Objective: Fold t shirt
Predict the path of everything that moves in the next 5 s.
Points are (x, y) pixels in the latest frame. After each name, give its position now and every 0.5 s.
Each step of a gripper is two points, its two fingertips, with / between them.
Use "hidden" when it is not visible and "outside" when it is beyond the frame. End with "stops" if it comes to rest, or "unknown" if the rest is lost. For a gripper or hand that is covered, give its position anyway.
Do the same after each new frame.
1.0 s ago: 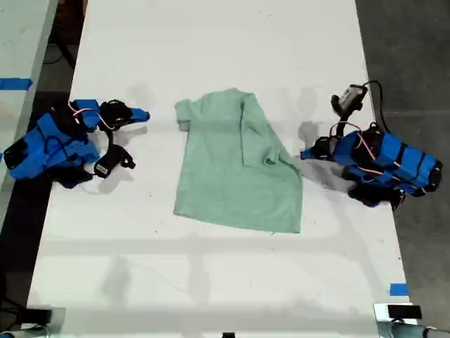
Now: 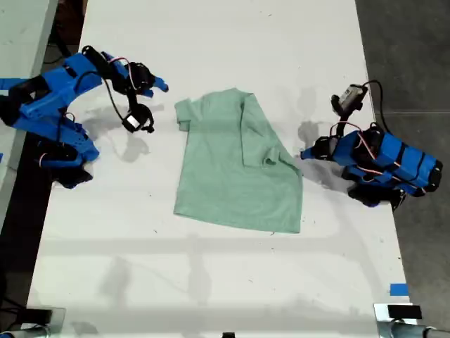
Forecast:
green t-shirt: (236, 166) (235, 165) (229, 161) (228, 160) (232, 165) stops
robot's left gripper: (160, 85)/(168, 82) (182, 106)/(194, 105) (170, 111)/(170, 111) (187, 91)/(187, 91) (233, 125)/(238, 126) (176, 67)/(177, 67) (156, 123)/(156, 123) (153, 128)/(153, 128) (154, 130)/(157, 126) (157, 142)/(160, 139) (157, 143)/(160, 139)

